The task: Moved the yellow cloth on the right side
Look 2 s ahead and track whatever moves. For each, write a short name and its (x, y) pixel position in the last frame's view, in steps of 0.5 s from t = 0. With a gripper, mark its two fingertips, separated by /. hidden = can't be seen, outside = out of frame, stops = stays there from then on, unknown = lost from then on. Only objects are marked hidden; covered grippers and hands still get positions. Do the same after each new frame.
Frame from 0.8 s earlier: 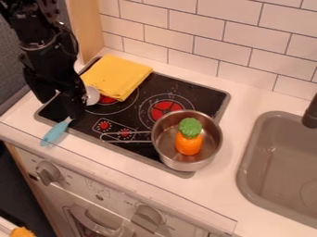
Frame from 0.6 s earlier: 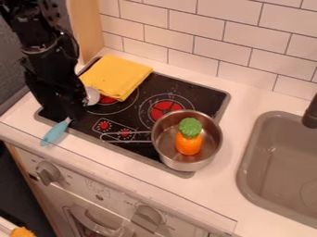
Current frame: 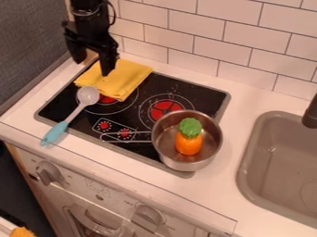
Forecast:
yellow cloth: (114, 77) (116, 77) (124, 78) (166, 87) (190, 93)
black robot gripper: (79, 62)/(105, 75) (87, 71)/(111, 82) (96, 75)/(122, 86) (138, 84)/(164, 97) (167, 86)/(197, 99)

